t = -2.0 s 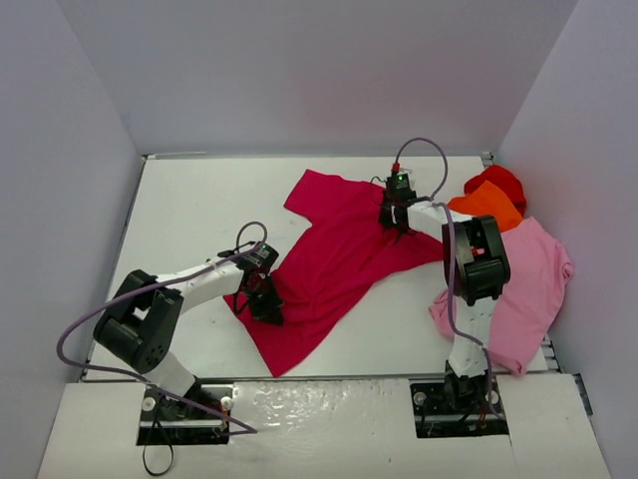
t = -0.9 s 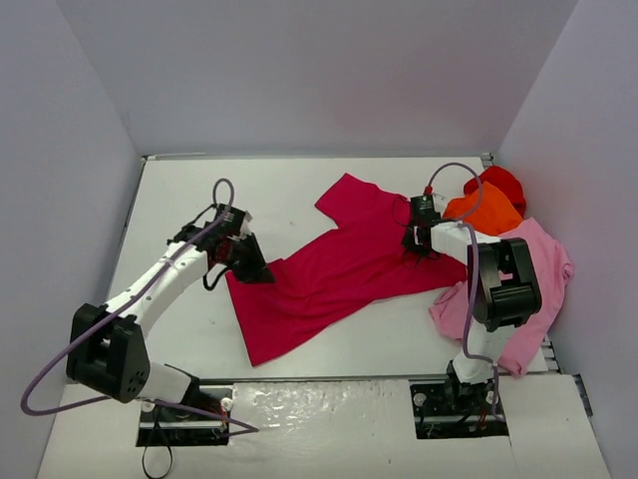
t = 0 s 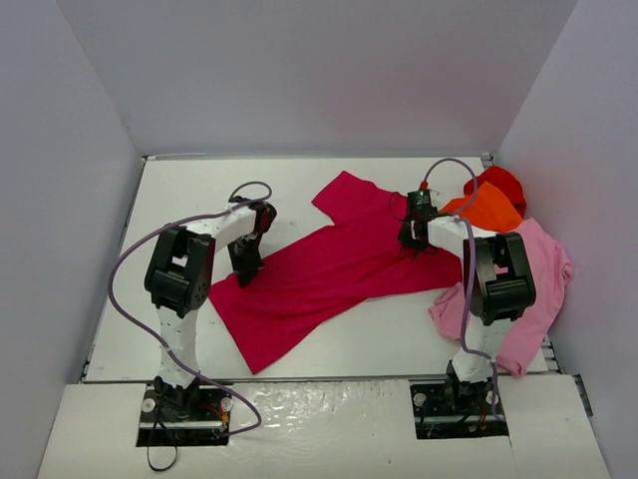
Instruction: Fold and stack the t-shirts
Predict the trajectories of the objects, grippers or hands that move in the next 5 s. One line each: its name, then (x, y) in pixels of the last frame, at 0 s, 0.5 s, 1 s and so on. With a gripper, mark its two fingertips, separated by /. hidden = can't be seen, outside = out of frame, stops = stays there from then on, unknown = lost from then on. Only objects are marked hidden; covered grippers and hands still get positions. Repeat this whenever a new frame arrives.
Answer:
crimson t-shirt: (342, 264) (339, 269) (336, 273) (334, 276) (332, 275) (329, 265) (328, 253) (334, 247) stops
left gripper: (241, 287)/(245, 286) (242, 294)/(246, 293) (243, 300)/(247, 299) (248, 296)/(252, 295) (260, 276)/(265, 275) (241, 250)/(246, 249) (221, 235)/(225, 234) (236, 274)/(240, 271) (240, 299)/(245, 297) (233, 289)/(237, 288) (201, 281)/(205, 280)
right gripper: (402, 245)/(407, 247) (392, 238)/(397, 240) (382, 231)/(387, 233) (366, 229)/(371, 231) (344, 231)/(349, 233) (334, 218)/(339, 220) (335, 210)/(346, 211) (366, 219)/(377, 221) (387, 246)/(393, 249) (390, 270)/(396, 272) (390, 287)/(396, 289)

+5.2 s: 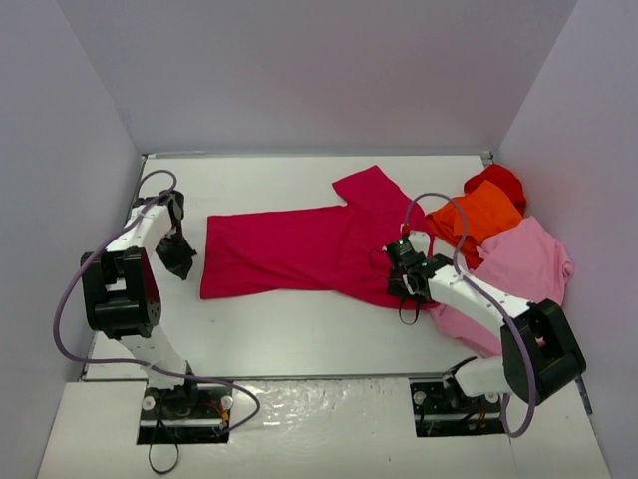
crimson t-shirt: (335, 246) (335, 249) (335, 248) (336, 247) (337, 246) (340, 244) (340, 244) (340, 244) (341, 244) (336, 238) (329, 232)
left gripper: (181, 279)/(186, 278) (212, 286)/(217, 284) (217, 296)/(222, 294) (221, 299)/(226, 297) (222, 298)/(227, 296) (213, 297)/(219, 295) (204, 295)/(237, 285) (224, 292)/(232, 289) (226, 292)/(231, 290) (221, 294)/(226, 292) (216, 297)/(221, 295)
right gripper: (389, 293)/(395, 295) (372, 267)/(378, 269) (375, 268)/(381, 270) (380, 268)/(386, 270) (384, 266)/(390, 268) (390, 260)/(396, 262) (390, 259)/(396, 261) (390, 259)/(396, 261) (393, 253)/(399, 255) (395, 233)/(401, 235) (391, 208)/(397, 210)

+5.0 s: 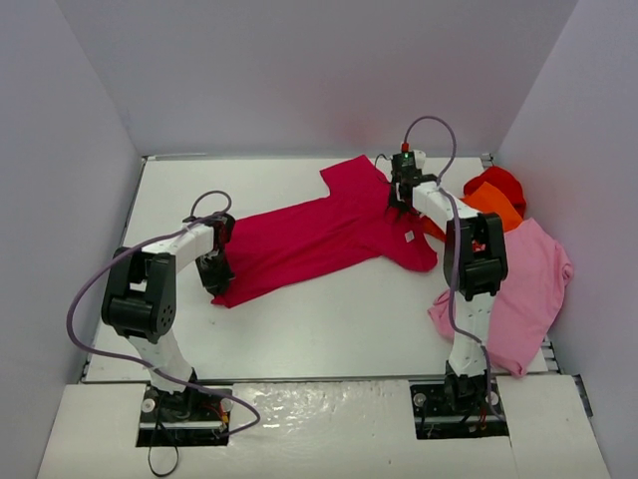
right gripper: (391, 209)/(397, 211) (393, 203)/(405, 207) (406, 235)/(429, 247) (410, 255)/(426, 261) (405, 259)/(434, 266) (406, 261)/(427, 265) (411, 260)/(420, 263) (413, 246)/(419, 248) (420, 236)/(426, 239) (415, 237)/(423, 240) (397, 242)/(410, 247)

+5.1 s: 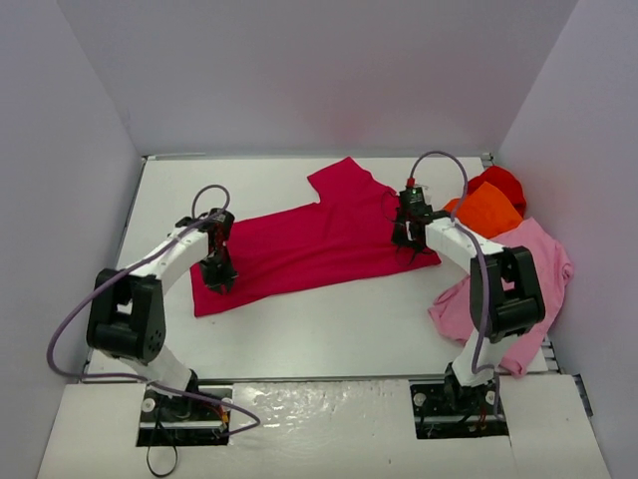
crimson t-shirt: (318, 239) (317, 245) (316, 249) (317, 248) (317, 248) (318, 259) (319, 281) (321, 289) stops
left gripper: (221, 294)/(230, 292) (230, 309)/(238, 307) (239, 319)/(245, 317) (244, 287)/(250, 284) (254, 280)/(262, 278) (252, 289)/(265, 287) (233, 307)/(255, 304) (224, 305)/(249, 302) (220, 286)/(245, 283) stops
right gripper: (394, 243)/(408, 249) (397, 261)/(413, 266) (399, 275)/(417, 279) (388, 254)/(406, 258) (370, 254)/(389, 258) (359, 264)/(380, 269) (363, 280)/(386, 284) (357, 267)/(380, 270) (342, 226)/(363, 227) (336, 209)/(357, 210) (331, 207)/(352, 208)

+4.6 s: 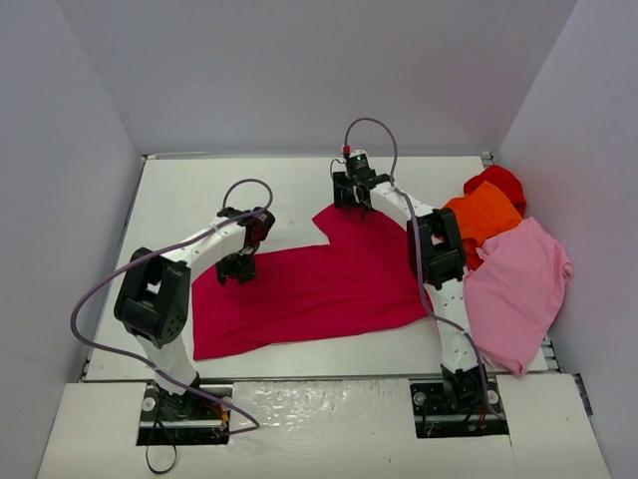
left gripper: (221, 285)/(245, 282) (223, 287)/(246, 285) (223, 287)/(246, 285) (223, 287)/(246, 285) (223, 287)/(246, 285) (223, 290)/(246, 288) (225, 282)/(240, 281) (227, 272)/(233, 271) (210, 268)/(225, 266) (206, 273)/(224, 271) (210, 274)/(220, 273)
right gripper: (336, 208)/(357, 209) (329, 207)/(350, 208) (321, 207)/(342, 208) (316, 207)/(337, 209) (316, 208)/(336, 210) (313, 211)/(331, 212) (317, 210)/(329, 212) (324, 209)/(329, 211) (328, 208)/(333, 210) (332, 208)/(337, 210) (337, 210)/(342, 212)

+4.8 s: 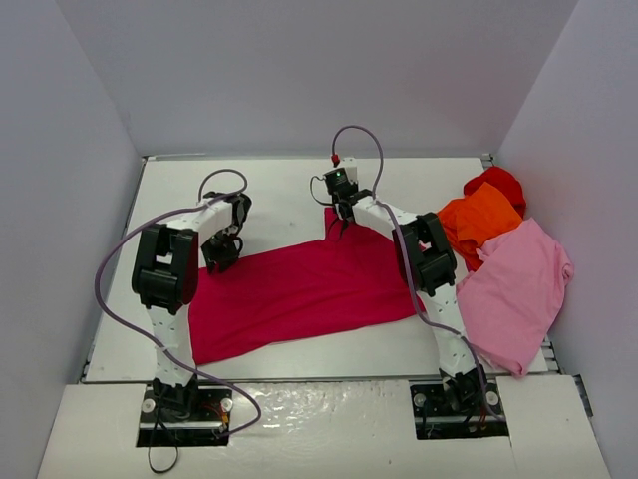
crimson t-shirt: (319, 285) (317, 288) (313, 292) (307, 297) (309, 292) (311, 287) (307, 293) (306, 300) (306, 300) (309, 298) (316, 285)
left gripper: (209, 273)/(221, 272) (211, 275)/(218, 274) (209, 276)/(213, 275) (202, 274)/(206, 273) (200, 271)/(204, 270) (202, 271)/(206, 270) (205, 274)/(209, 273) (207, 276)/(211, 275) (210, 276)/(214, 275) stops
right gripper: (334, 209)/(339, 211) (341, 212)/(346, 214) (351, 221)/(356, 223) (367, 237)/(372, 239) (366, 219)/(371, 221) (359, 201)/(364, 203) (345, 223)/(350, 225) (367, 232)/(372, 234) (369, 237)/(373, 239) (369, 233)/(374, 234) (347, 196)/(352, 198)

